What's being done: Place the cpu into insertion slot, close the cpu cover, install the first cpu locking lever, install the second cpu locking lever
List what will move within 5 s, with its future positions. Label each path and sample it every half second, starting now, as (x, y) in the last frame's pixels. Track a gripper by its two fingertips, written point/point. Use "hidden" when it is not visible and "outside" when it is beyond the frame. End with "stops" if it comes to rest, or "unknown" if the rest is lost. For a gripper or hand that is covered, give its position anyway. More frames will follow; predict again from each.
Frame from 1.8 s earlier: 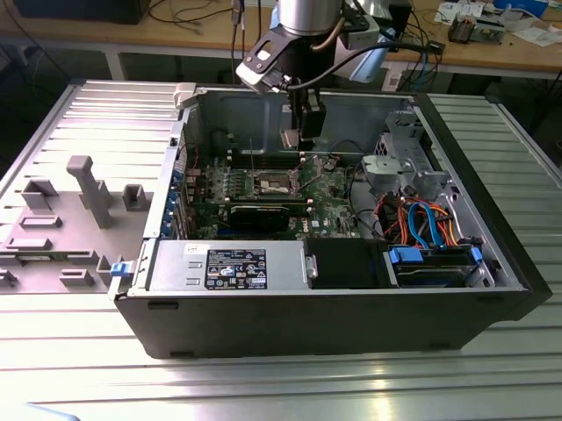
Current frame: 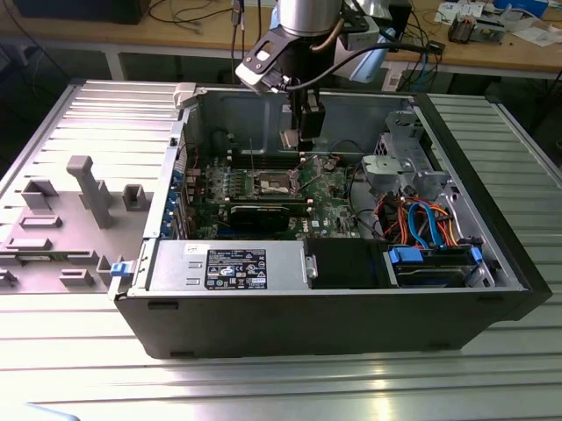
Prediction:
silver square CPU: (296, 139) (295, 141) (294, 142) (294, 143) (294, 143) (294, 144) (293, 146) (293, 149) (292, 150) (288, 151) (286, 152)
gripper: (304, 150)/(298, 132) (302, 152)/(299, 134) (301, 154)/(298, 136) (301, 154)/(298, 136) (301, 154)/(298, 136) (301, 154)/(298, 136) (300, 157)/(297, 139) (300, 160)/(297, 142) (300, 161)/(297, 143) (294, 162)/(291, 144) (291, 163)/(288, 145)

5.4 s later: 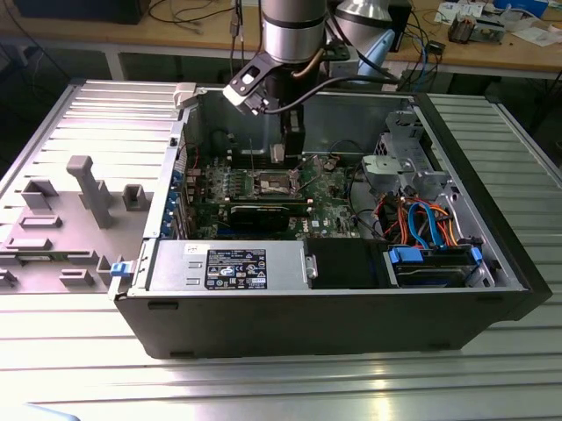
silver square CPU: (284, 153) (283, 155) (283, 156) (283, 157) (283, 158) (283, 159) (283, 159) (283, 159) (282, 159) (281, 162) (279, 165)
gripper: (290, 163)/(287, 146) (289, 165)/(287, 148) (288, 166)/(287, 148) (288, 166)/(287, 148) (288, 167)/(287, 149) (288, 169)/(287, 151) (288, 169)/(287, 151) (288, 169)/(287, 151) (288, 171)/(286, 153) (286, 174)/(285, 157) (283, 177)/(282, 159)

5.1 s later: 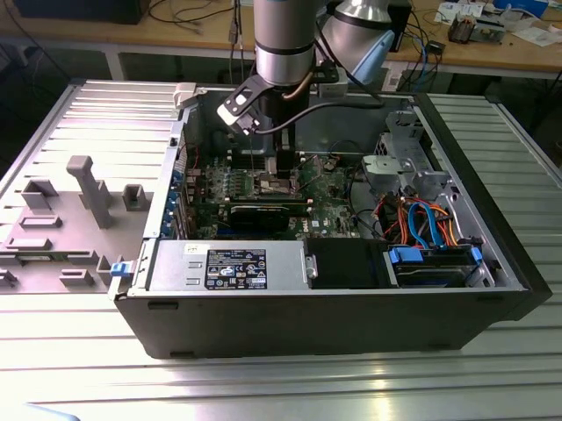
silver square CPU: (278, 166) (278, 167) (278, 168) (278, 169) (278, 170) (278, 172) (278, 175) (276, 175) stops
gripper: (283, 178)/(281, 160) (283, 179)/(281, 162) (283, 180)/(281, 162) (283, 180)/(281, 162) (283, 180)/(281, 162) (282, 183)/(281, 165) (281, 185)/(280, 167) (280, 185)/(279, 168) stops

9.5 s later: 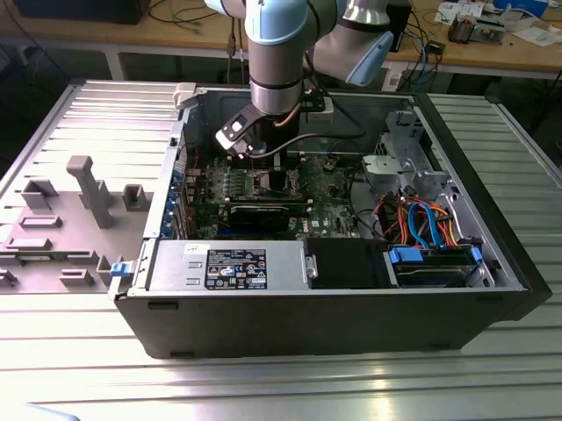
gripper: (276, 193)/(276, 176) (277, 194)/(276, 175) (277, 193)/(276, 172) (277, 175)/(277, 175) (277, 175)/(277, 175) (277, 174)/(277, 174) (277, 173)/(277, 173) (277, 171)/(277, 171) stops

